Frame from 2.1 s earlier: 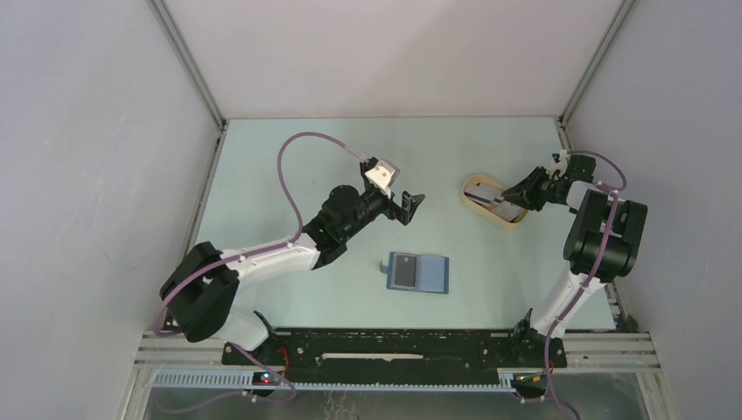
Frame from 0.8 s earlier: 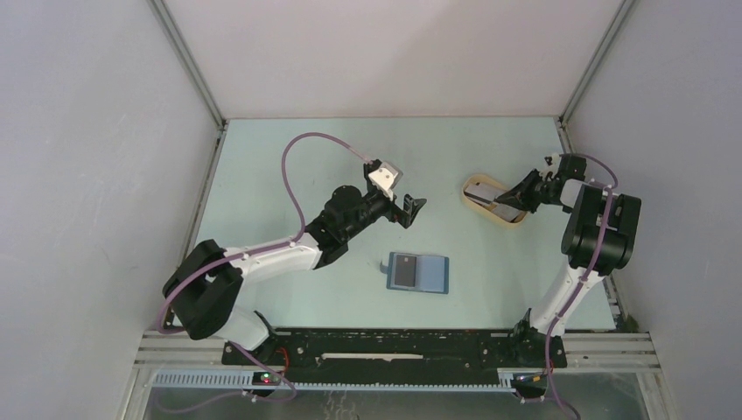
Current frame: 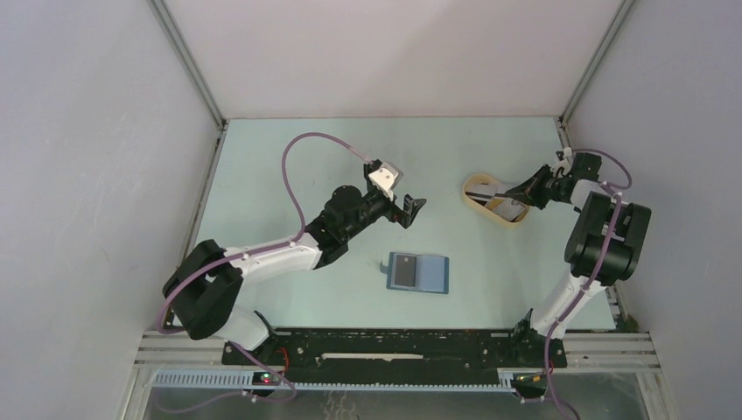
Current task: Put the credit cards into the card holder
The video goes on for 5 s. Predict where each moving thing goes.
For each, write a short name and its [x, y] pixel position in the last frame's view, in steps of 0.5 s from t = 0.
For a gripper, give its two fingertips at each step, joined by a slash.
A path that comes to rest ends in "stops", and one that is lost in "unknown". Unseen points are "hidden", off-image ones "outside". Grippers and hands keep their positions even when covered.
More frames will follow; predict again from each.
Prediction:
silver card with black stripe: [507, 195] [510, 191] [514, 183] [467, 201] [431, 242] [425, 265] [427, 273] [426, 274] [422, 267] [418, 248] [421, 251]
robot's left gripper: [399, 177]/[424, 199] [399, 177]/[424, 199] [401, 191]/[422, 217] [395, 203]/[411, 235] [376, 229]/[389, 262] [389, 253]/[396, 283] [413, 259]/[417, 280] [423, 276]/[423, 276] [420, 271]/[420, 271] [416, 251]/[416, 251] [420, 255]/[420, 255]
robot's right gripper: [508, 193]/[508, 193] [518, 195]/[518, 195] [523, 190]/[523, 190] [481, 206]/[481, 206] [444, 242]/[444, 242] [438, 264]/[438, 264] [438, 268]/[438, 268] [438, 269]/[438, 269] [445, 266]/[444, 246] [439, 252]/[439, 235] [430, 247]/[429, 241]

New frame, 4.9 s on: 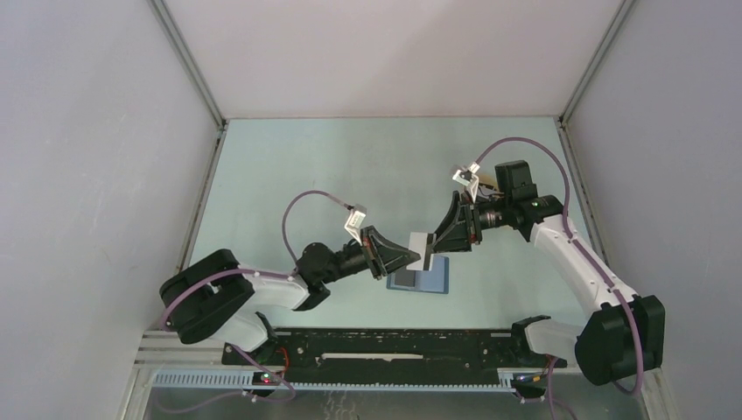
silver card with black stripe: [421, 251] [423, 251] [425, 257] [426, 263] [425, 262] [425, 266] [423, 268] [421, 270] [418, 271] stops
robot's left gripper: [420, 254]/[420, 254] [421, 251]/[422, 253] [396, 242]/[405, 252] [379, 259]/[391, 264] [383, 259]/[395, 263] [378, 272]/[391, 273] [383, 271]/[395, 272] stops
robot's right gripper: [431, 248]/[429, 241] [430, 243]/[430, 243] [435, 252]/[435, 252] [430, 256]/[430, 256] [433, 255]/[433, 255] [433, 258]/[433, 258] [431, 261]/[431, 261] [429, 264]/[429, 264] [426, 266]/[426, 266] [424, 266]/[424, 266] [419, 265]/[420, 266]

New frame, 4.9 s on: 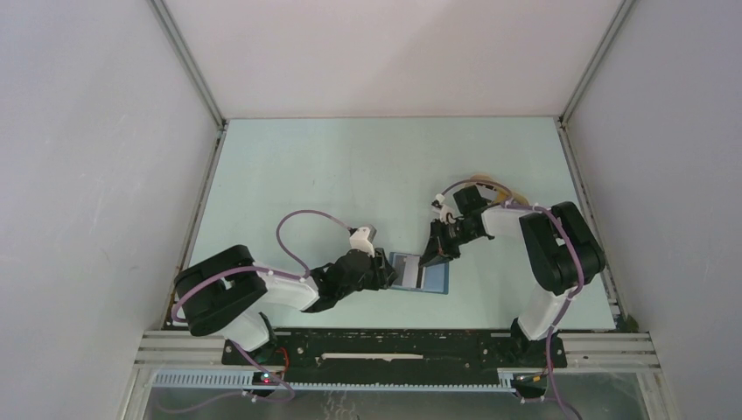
robot's left gripper: [388, 272]/[398, 273] [389, 266]/[402, 268] [406, 276]/[417, 279] [436, 277]/[448, 281] [428, 278]/[443, 281] [420, 274]/[435, 276] [417, 270]/[433, 272] [398, 260]/[412, 263] [388, 259]/[400, 261] [391, 264]/[405, 266] [391, 264]/[408, 266]

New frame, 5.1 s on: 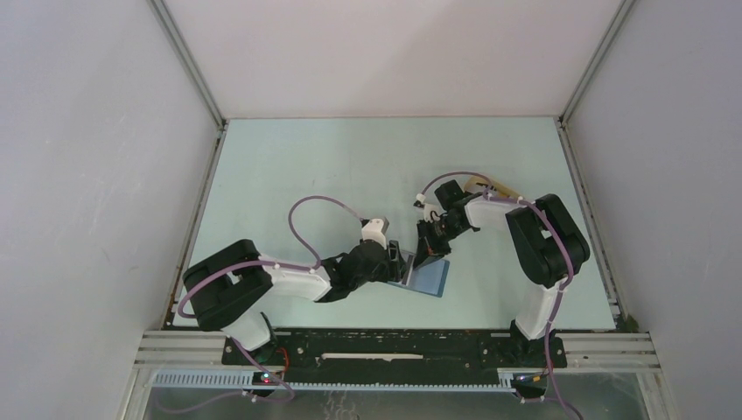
robot's left gripper: [390, 264]/[407, 266] [386, 266]/[403, 268] [378, 250]/[397, 255] [370, 186]/[400, 202] [413, 159]/[438, 184] [417, 167]/[440, 193] stops
robot's right gripper: [413, 267]/[413, 267] [412, 258]/[412, 258] [440, 227]/[442, 224] [482, 178]/[499, 171] [488, 175]/[501, 183] [492, 186]/[502, 197] [492, 187]/[502, 197] [485, 185]/[495, 195] [482, 184]/[491, 194] [477, 179]/[485, 190] [474, 181]/[481, 192]

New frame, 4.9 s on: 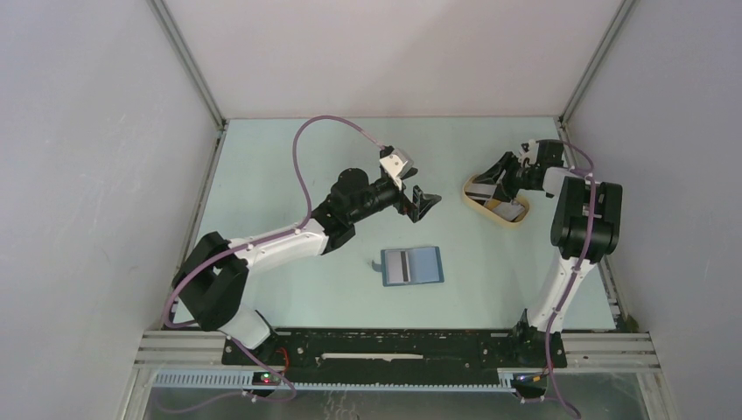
silver card with black stripe: [482, 191] [482, 191] [485, 192] [488, 192] [494, 194] [505, 197] [516, 201] [494, 214] [446, 262] [424, 284] [424, 284]
robot's left gripper: [418, 171]/[439, 196] [417, 171]/[439, 195] [417, 170]/[438, 195] [416, 170]/[438, 194] [415, 170]/[437, 194] [416, 170]/[437, 194] [410, 180]/[431, 203] [406, 204]/[420, 230] [394, 244]/[401, 269] [407, 271]/[408, 283] [415, 278]/[416, 287]
robot's right gripper: [474, 181]/[482, 192] [478, 180]/[485, 191] [486, 179]/[491, 190] [493, 185]/[498, 194] [499, 191]/[500, 192] [507, 196]/[507, 196] [524, 205]/[524, 205] [492, 207]/[492, 207] [435, 272]/[435, 272] [430, 279]/[430, 279] [429, 279]/[429, 279]

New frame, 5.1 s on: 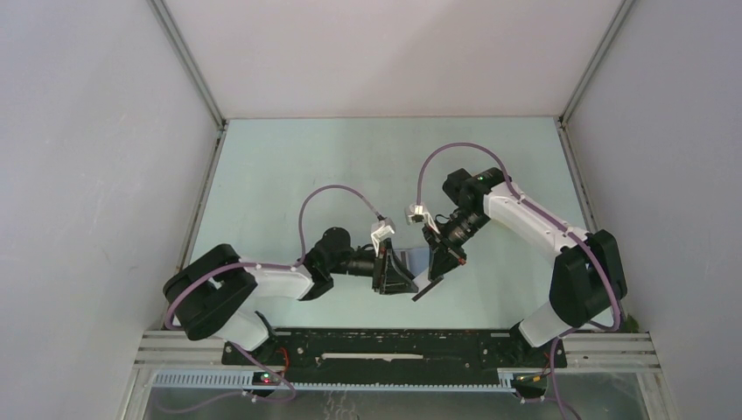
silver card with black stripe: [424, 284] [424, 283] [418, 279] [405, 273] [399, 270] stops
robot's left gripper: [417, 281]/[418, 288] [416, 287]/[416, 288] [408, 287]/[408, 287] [397, 278]/[397, 278] [396, 275]/[396, 275] [398, 274]/[398, 274] [397, 274]/[397, 274] [399, 274]/[399, 274] [397, 271]/[397, 271] stops
robot's right gripper: [429, 279]/[429, 279] [430, 278]/[430, 278] [437, 271]/[435, 257] [437, 257]/[438, 253] [434, 260]/[434, 260] stops

